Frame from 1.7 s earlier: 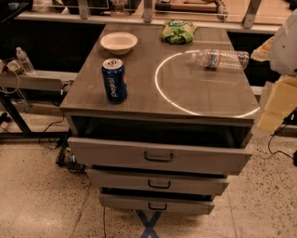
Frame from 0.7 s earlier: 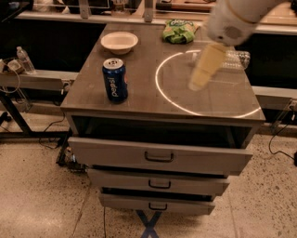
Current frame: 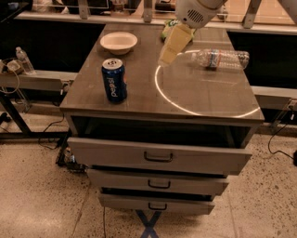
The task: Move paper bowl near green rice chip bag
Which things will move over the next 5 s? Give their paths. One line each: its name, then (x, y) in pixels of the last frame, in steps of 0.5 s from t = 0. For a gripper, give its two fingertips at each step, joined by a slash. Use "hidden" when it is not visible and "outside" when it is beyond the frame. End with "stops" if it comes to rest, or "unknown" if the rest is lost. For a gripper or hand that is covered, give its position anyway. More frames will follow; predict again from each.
white paper bowl: (119, 43) (119, 43) (119, 43) (119, 43) (119, 43) (119, 43) (120, 42) (124, 40) (128, 37) (132, 32) (139, 31)
robot gripper: (162, 64)/(170, 22) (144, 56)/(157, 21) (127, 50)/(142, 20) (111, 48)/(128, 22) (103, 53)/(123, 29) (100, 58)/(121, 35) (106, 54)/(119, 38) (114, 47)/(119, 39) (117, 41)/(120, 35) (119, 35)/(122, 30) (126, 33)/(129, 29)

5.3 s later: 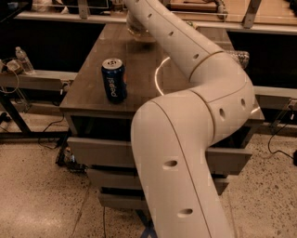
white paper bowl: (146, 32) (168, 30) hidden (210, 27) (215, 34) (213, 37) stops
robot gripper: (133, 34)/(136, 30) (164, 32)/(166, 27) (186, 26)/(188, 21) (197, 29)/(199, 25) (201, 37)/(204, 33) (200, 41)/(203, 36) (197, 42)/(200, 37) (186, 44)/(206, 32) (184, 42)/(207, 28) (199, 22)/(218, 11) outside

